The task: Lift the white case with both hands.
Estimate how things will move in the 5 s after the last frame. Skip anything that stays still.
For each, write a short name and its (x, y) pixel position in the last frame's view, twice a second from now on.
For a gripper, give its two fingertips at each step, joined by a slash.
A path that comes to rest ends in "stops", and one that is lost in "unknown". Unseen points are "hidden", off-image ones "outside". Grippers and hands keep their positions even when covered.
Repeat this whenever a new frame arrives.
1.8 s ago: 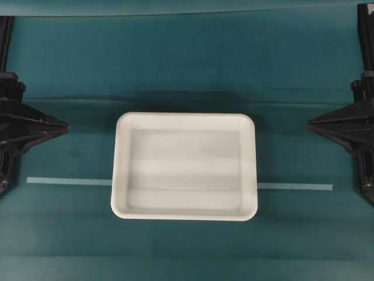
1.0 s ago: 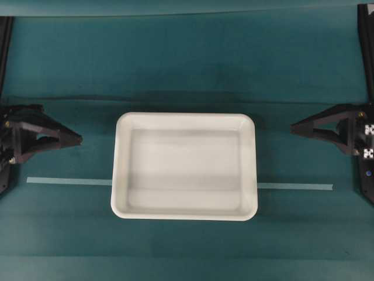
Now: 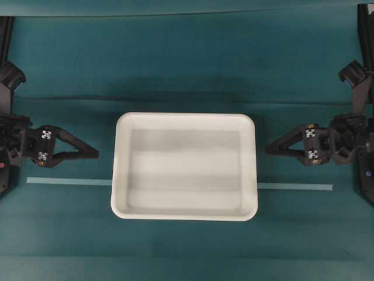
white rectangular case: (185, 166) (185, 166) (185, 166) (185, 166) (185, 166) (185, 166) (185, 167) (185, 167) (187, 165) (188, 157) (191, 146)
robot's left gripper: (100, 155)/(104, 154) (100, 158)/(111, 161) (105, 157)/(118, 159) (111, 158)/(125, 160) (119, 157)/(134, 160) (120, 158)/(133, 160) (124, 159)/(125, 159) (125, 159)/(127, 159) (124, 155)/(126, 155) (119, 146)/(121, 145) (118, 135)/(120, 134)
robot's right gripper: (262, 150)/(273, 149) (249, 158)/(266, 156) (259, 161)/(276, 162) (247, 157)/(265, 159) (238, 155)/(255, 159) (241, 155)/(253, 159) (248, 159)/(251, 161) (246, 160)/(249, 161) (252, 156)/(255, 158) (257, 149)/(260, 151) (269, 135)/(272, 139)

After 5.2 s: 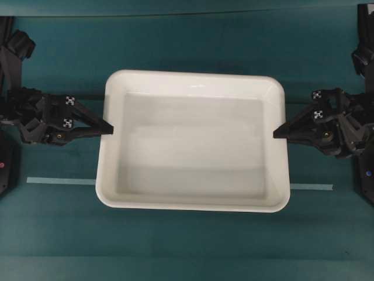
white rectangular case: (193, 141) (193, 136) (195, 124) (193, 107) (196, 101) (196, 109) (193, 133) (190, 148) (192, 154) (187, 157) (185, 161)
robot's left gripper: (118, 132)/(120, 131) (117, 127)/(118, 126) (111, 113)/(113, 112) (95, 86)/(96, 84) (94, 87)/(95, 84) (98, 94)/(99, 92) (116, 122)/(118, 121) (122, 137)/(124, 136) (122, 145)/(125, 145) (118, 151)/(120, 150) (115, 156)/(117, 155)
robot's right gripper: (272, 130)/(274, 134) (273, 127)/(276, 130) (282, 113)/(285, 116) (289, 99)/(292, 103) (302, 87)/(304, 91) (295, 96)/(297, 100) (272, 131)/(276, 133) (262, 143)/(266, 145) (259, 150)/(264, 151) (254, 151)/(259, 152) (253, 154)/(257, 155)

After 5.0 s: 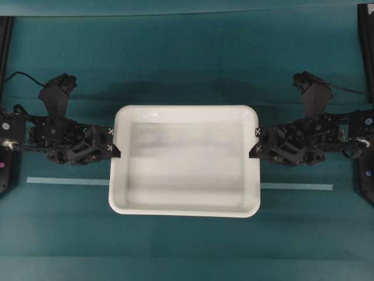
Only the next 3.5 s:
white rectangular case: (185, 161) (183, 163) (186, 163) (186, 163) (186, 163) (186, 163) (189, 155) (187, 153)
robot's left gripper: (115, 156)/(117, 155) (113, 157)/(116, 157) (116, 158)/(119, 157) (116, 158)/(119, 157) (117, 158)/(119, 157) (107, 159)/(125, 156) (103, 155)/(128, 151) (106, 145)/(129, 145)
robot's right gripper: (253, 154)/(257, 155) (250, 157)/(255, 157) (253, 156)/(257, 156) (252, 155)/(256, 156) (251, 155)/(256, 156) (248, 155)/(269, 158) (257, 148)/(278, 152) (253, 141)/(273, 143)

